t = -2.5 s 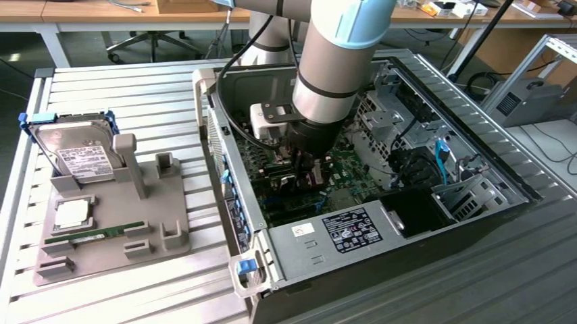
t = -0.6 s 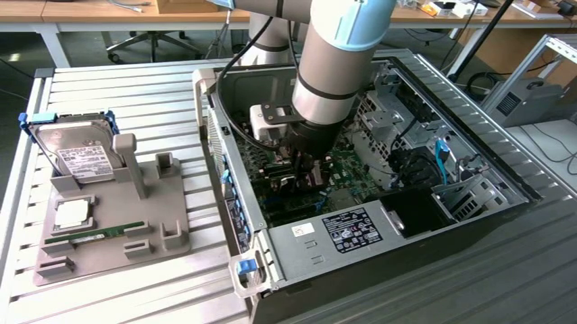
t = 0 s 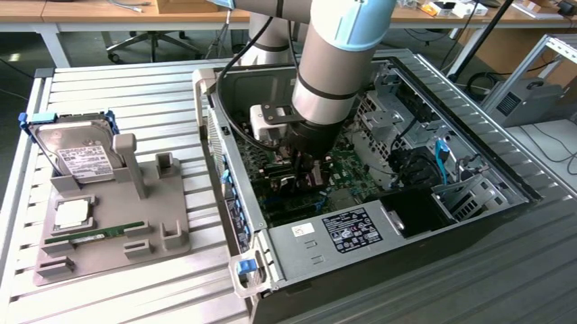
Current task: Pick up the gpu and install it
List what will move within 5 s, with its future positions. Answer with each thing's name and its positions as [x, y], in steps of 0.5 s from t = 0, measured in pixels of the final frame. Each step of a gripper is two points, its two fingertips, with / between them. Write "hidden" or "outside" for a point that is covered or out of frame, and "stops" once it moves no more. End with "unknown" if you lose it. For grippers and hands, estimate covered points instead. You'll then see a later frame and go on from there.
gripper: [294, 179]/[296, 187] [293, 177]/[297, 189] [294, 176]/[297, 187] [295, 170]/[299, 182] [297, 164]/[301, 177] [299, 157]/[303, 169] [301, 150]/[305, 162] [302, 145]/[306, 158] stops

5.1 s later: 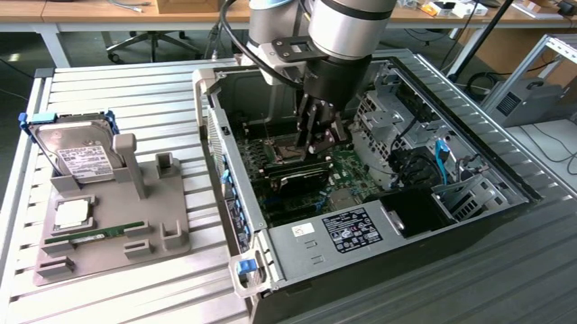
gripper: [302, 142]/[309, 155] [302, 142]/[309, 155] [302, 142]/[309, 155] [303, 142]/[309, 155] [305, 147]/[307, 151] [306, 148]/[306, 149] [301, 146]/[302, 146] [299, 149]/[299, 149] [298, 153]/[298, 153] [297, 158]/[297, 158] [296, 159]/[296, 160]

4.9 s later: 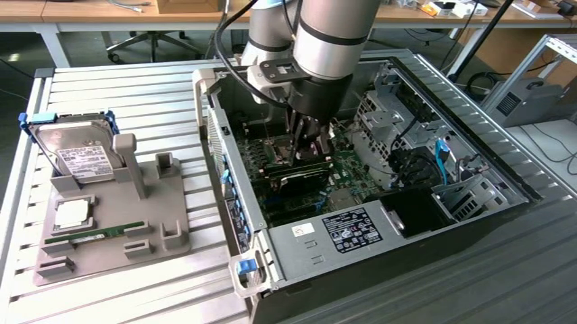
gripper: [296, 159]/[296, 160] [293, 160]/[293, 160] [291, 163]/[291, 163] [290, 167]/[290, 167] [289, 168]/[289, 169] stops

